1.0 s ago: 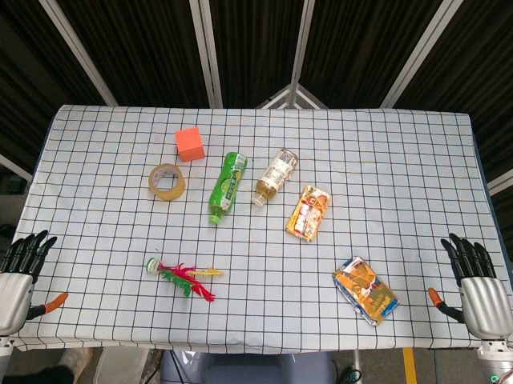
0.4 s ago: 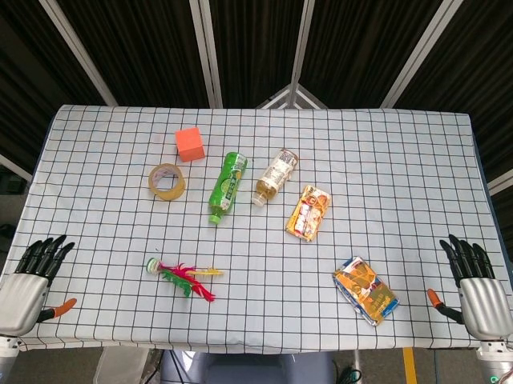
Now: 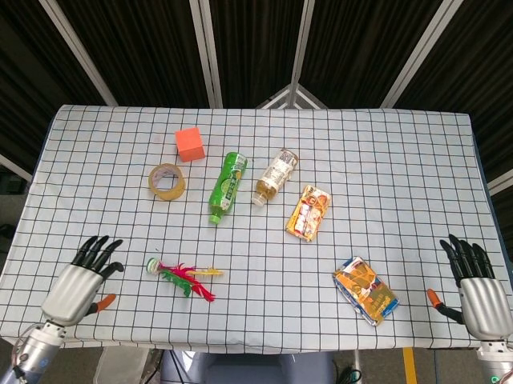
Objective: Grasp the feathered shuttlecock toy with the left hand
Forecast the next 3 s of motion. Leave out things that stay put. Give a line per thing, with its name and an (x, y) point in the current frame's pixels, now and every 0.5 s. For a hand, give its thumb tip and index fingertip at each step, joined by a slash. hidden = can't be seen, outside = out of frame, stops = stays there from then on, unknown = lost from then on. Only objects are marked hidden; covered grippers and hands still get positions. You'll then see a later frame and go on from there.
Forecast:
feathered shuttlecock toy: (181, 278) (181, 278) (181, 278) (183, 276) (193, 266) (205, 259) (203, 262)
left robot hand: (113, 296)/(122, 269) (166, 295)/(174, 274) (184, 294)/(191, 278) (186, 286)/(191, 276) (187, 268)/(191, 260) (187, 270)/(192, 251) (182, 282)/(192, 230)

